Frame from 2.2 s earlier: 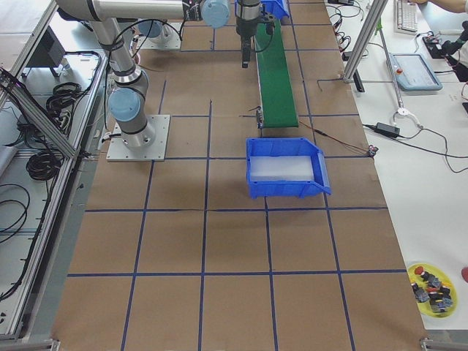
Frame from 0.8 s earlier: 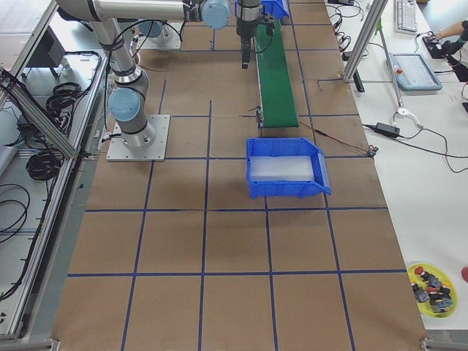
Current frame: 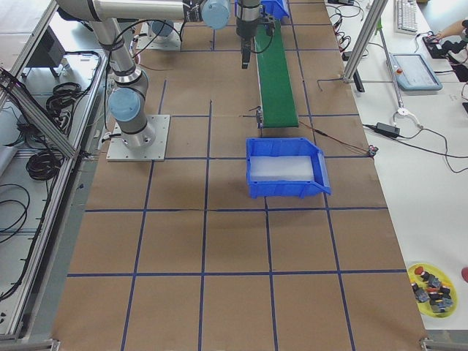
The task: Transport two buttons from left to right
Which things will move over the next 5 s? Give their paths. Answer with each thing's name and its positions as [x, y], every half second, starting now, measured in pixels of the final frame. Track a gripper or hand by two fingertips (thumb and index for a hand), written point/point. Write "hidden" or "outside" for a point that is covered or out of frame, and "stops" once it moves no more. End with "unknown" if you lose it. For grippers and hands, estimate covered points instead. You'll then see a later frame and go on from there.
robot's left gripper: outside outside outside outside [248, 1]/[248, 8] [246, 6]/[246, 14] [246, 8]/[246, 14] [246, 6]/[246, 9] outside outside outside

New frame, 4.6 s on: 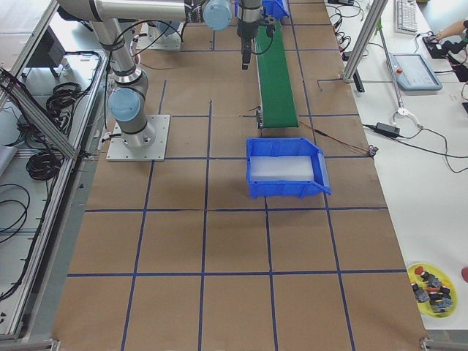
yellow-capped push button: hidden hidden hidden hidden hidden hidden [267, 35] [267, 37] [268, 39] [269, 42] [269, 45]
robot's left gripper: outside outside [265, 13]/[266, 17] [265, 26]/[266, 31] [264, 32]/[265, 36] [266, 28]/[268, 34] [271, 11]/[273, 20] outside/[274, 8] outside outside outside

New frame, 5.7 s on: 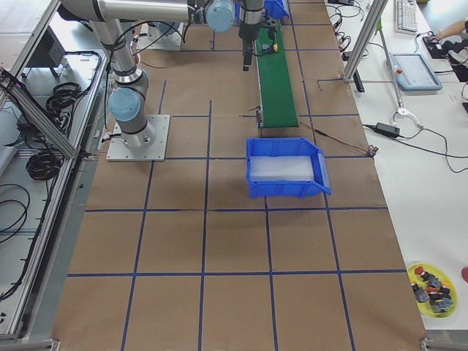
yellow-capped push button: [270, 48] [270, 51] [271, 54] [271, 57] [272, 60] [272, 63] [272, 66] [273, 70] [273, 73] [274, 75] [274, 78]
robot's left gripper: outside/[262, 2] [261, 1]/[261, 9] [262, 5]/[262, 13] [263, 6]/[263, 11] [265, 4]/[265, 7] outside outside outside outside [268, 7]/[269, 11] [265, 19]/[266, 24]

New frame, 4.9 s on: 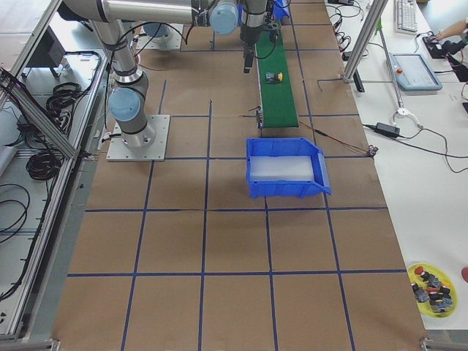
yellow-capped push button: [274, 78] [275, 81] [275, 84] [276, 87] [276, 91] [277, 94] [277, 96] [278, 98] [279, 99] [284, 98] [289, 102]
human hand: [433, 39]/[428, 39] [433, 39]/[428, 39] [433, 39]/[428, 39] [433, 39]/[428, 39] [433, 39]/[428, 39] [441, 41]/[437, 39] [448, 42]/[444, 41] [446, 42]/[443, 41] stops
robot's left gripper: [266, 17]/[267, 21] [264, 22]/[265, 26] [266, 17]/[269, 26] [270, 6]/[273, 15] outside/[264, 3] outside stops
robot's right gripper: [246, 59]/[246, 72] [246, 58]/[246, 72] [246, 58]/[246, 72] [246, 59]/[246, 72] [254, 59]/[254, 73] [276, 65]/[277, 79] [279, 80]/[281, 93] [273, 94]/[273, 107] [273, 98]/[274, 108] [278, 97]/[278, 103] [292, 98]/[293, 105]

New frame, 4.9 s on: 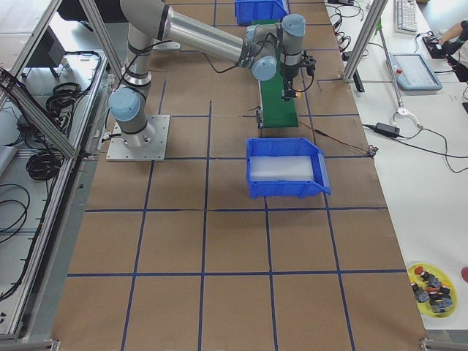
yellow-capped push button: [291, 95] [285, 118] [278, 141] [272, 163] [269, 167] [267, 169] stops
red-capped push button: hidden hidden hidden [271, 55] [271, 58] [271, 61] [271, 62] hidden hidden [273, 72] [273, 76]
robot's right gripper: [287, 94]/[287, 101] [295, 123]/[297, 130] [279, 153]/[282, 161] [266, 163]/[269, 172] [262, 167]/[264, 175] [262, 164]/[265, 177] [272, 157]/[277, 175] [275, 132]/[281, 151] [284, 98]/[288, 115] [288, 78]/[290, 93] [284, 71]/[286, 86]

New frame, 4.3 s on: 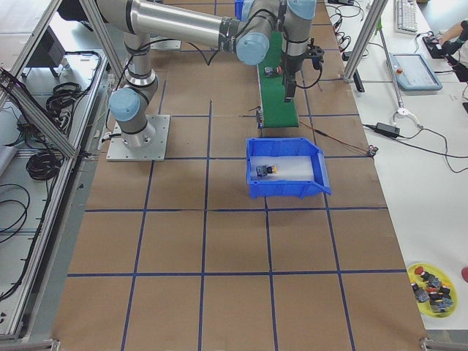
red-capped push button: [273, 71] [273, 74] [274, 78] [274, 81] [275, 85] [275, 88] [276, 91] [276, 95] [276, 98] [277, 100] [277, 102]
robot's right gripper: [286, 84]/[288, 100] [287, 73]/[289, 87] [282, 68]/[284, 84] [287, 71]/[290, 86] [290, 76]/[293, 91] [290, 78]/[293, 93] [289, 77]/[292, 92] [287, 82]/[289, 97] [280, 89]/[281, 104] [279, 94]/[280, 109] [276, 100]/[276, 108]

